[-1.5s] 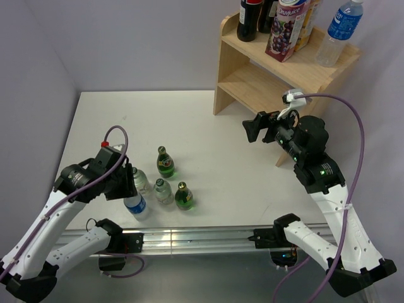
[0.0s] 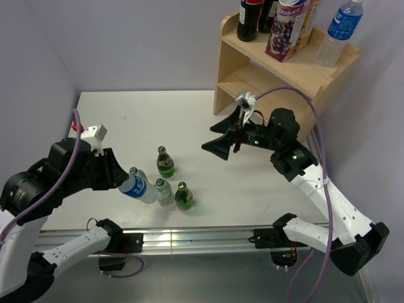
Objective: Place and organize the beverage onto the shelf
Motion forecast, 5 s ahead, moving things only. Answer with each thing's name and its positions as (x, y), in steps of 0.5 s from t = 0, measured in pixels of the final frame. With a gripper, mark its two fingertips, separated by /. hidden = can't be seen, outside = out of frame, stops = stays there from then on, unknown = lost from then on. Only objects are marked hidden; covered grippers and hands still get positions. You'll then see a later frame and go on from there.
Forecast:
clear plastic bottle with blue label: (136, 187) (136, 184) (136, 181) (138, 175) (151, 183) (186, 146) (252, 98) (304, 49) (317, 40) (325, 42) (332, 44)
robot's left gripper: (120, 176)/(129, 176) (113, 165)/(121, 165) (121, 154)/(128, 157) (128, 145)/(134, 149) (115, 120)/(135, 132) (90, 121)/(117, 115) (95, 135)/(123, 128) (97, 145)/(124, 137) stops
robot's right gripper: (202, 145)/(210, 128) (163, 176)/(165, 154) (135, 191)/(138, 168) (129, 185)/(130, 173) (142, 194)/(143, 179) (170, 155)/(179, 142) (241, 98)/(258, 95) (294, 40)/(316, 43) (306, 37)/(327, 41) (319, 40)/(339, 45) (325, 40)/(344, 45)

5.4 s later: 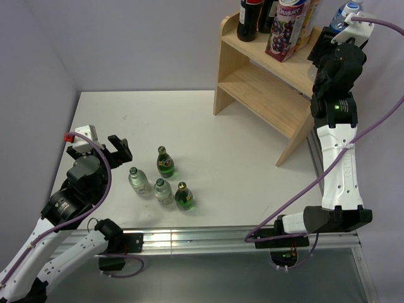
green glass Perrier bottle: (165, 163) (165, 163) (165, 163) (165, 163) (165, 163) (165, 163) (165, 163) (164, 163) (164, 158) (166, 154) (168, 151)
robot's left gripper: (99, 146)/(125, 139) (100, 146)/(126, 140) (101, 146)/(126, 140) (105, 146)/(130, 139) (108, 146)/(133, 138) (143, 146)/(166, 144) (151, 151)/(173, 150) (157, 150)/(168, 149) (158, 149)/(165, 148) (164, 132)/(171, 132) (166, 126)/(173, 127)
robot's right gripper: (324, 40)/(343, 45) (321, 39)/(345, 46) (317, 38)/(348, 47) (321, 50)/(354, 59) (260, 103)/(282, 97) (231, 141)/(250, 137) (226, 148)/(242, 140) (225, 150)/(241, 143) (221, 152)/(236, 144) (200, 150)/(214, 142) (169, 153)/(184, 138)

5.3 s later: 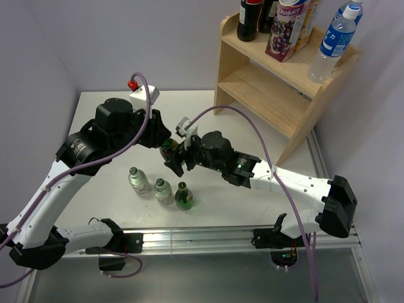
green glass Perrier bottle: (169, 150) (167, 152) (165, 155) (167, 158) (185, 147) (221, 115) (242, 93) (247, 86) (251, 84) (251, 83) (252, 81)
robot's left gripper: (164, 131)/(171, 133) (164, 130)/(170, 132) (167, 132)/(174, 135) (164, 126)/(178, 132) (128, 95)/(154, 96) (105, 117)/(134, 111) (93, 131)/(121, 123) (97, 128)/(125, 122) (99, 129)/(126, 122) (100, 130)/(128, 124) (102, 130)/(129, 124)
robot's right gripper: (165, 162)/(178, 146) (162, 166)/(172, 150) (156, 173)/(165, 155) (157, 175)/(164, 157) (171, 162)/(181, 145) (211, 124)/(229, 118) (231, 101)/(249, 100) (239, 97)/(257, 96) (242, 94)/(260, 94) (242, 91)/(260, 93) (244, 88)/(262, 91)

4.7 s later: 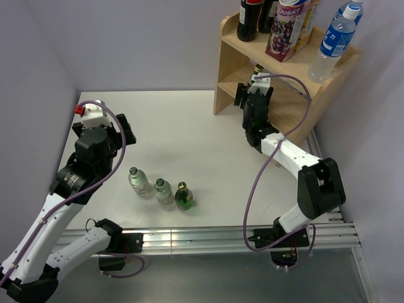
green glass Perrier bottle: (252, 82) (252, 80) (250, 79) (243, 75) (240, 71) stops
robot's left gripper: (101, 130)/(128, 124) (102, 129)/(129, 125) (103, 130)/(130, 125) (104, 130)/(131, 125) (106, 129)/(133, 125) (107, 129)/(133, 125) (107, 129)/(134, 125) (109, 129)/(135, 125) stops
robot's right gripper: (243, 90)/(261, 92) (244, 87)/(262, 91) (241, 83)/(259, 87) (234, 78)/(251, 82) (232, 75)/(249, 79) (233, 74)/(249, 78) stops

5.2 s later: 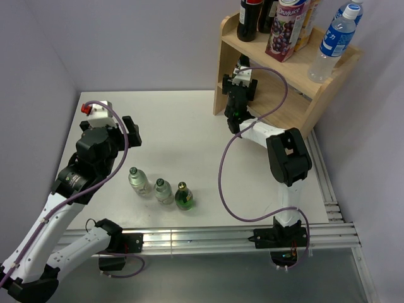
robot's left gripper: (110, 129)/(137, 126) (110, 129)/(137, 126) (110, 129)/(136, 126) (110, 129)/(136, 126) (110, 129)/(136, 126) (108, 132)/(134, 127) (118, 139)/(142, 135) (155, 160)/(179, 165) (174, 180)/(195, 190) (180, 185)/(187, 189) (181, 182)/(188, 185)
robot's right gripper: (233, 80)/(251, 84) (233, 84)/(253, 87) (231, 88)/(251, 90) (234, 89)/(243, 90) (233, 88)/(243, 88) (229, 95)/(248, 96) (220, 101)/(242, 100) (232, 131)/(255, 127) (234, 154)/(254, 148) (233, 156)/(253, 149) (225, 162)/(243, 153)

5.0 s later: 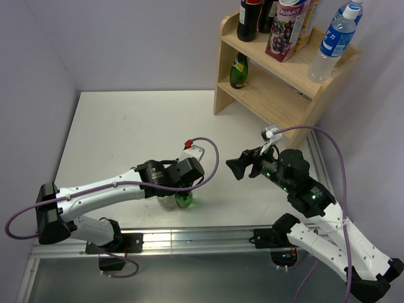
green glass Perrier bottle: (184, 195) (184, 172) (183, 176) (181, 183) (177, 187) (175, 190) (176, 189) (178, 186) (179, 183) (179, 181) (179, 179)
robot's left gripper: (181, 183)/(188, 186) (178, 164)/(185, 167) (176, 164)/(182, 169) (177, 166)/(183, 172) (182, 166)/(187, 172) (182, 163)/(188, 169) (183, 163)/(188, 170) (182, 162)/(187, 168) (181, 161)/(186, 167) (177, 161)/(183, 167) (175, 156)/(181, 162)
robot's right gripper: (226, 161)/(244, 152) (204, 178)/(214, 166) (185, 193)/(192, 174) (178, 199)/(182, 178) (172, 205)/(174, 186) (167, 210)/(168, 188) (166, 207)/(168, 185) (165, 200)/(168, 180) (166, 196)/(171, 175) (165, 195)/(170, 176) (165, 191)/(171, 172)

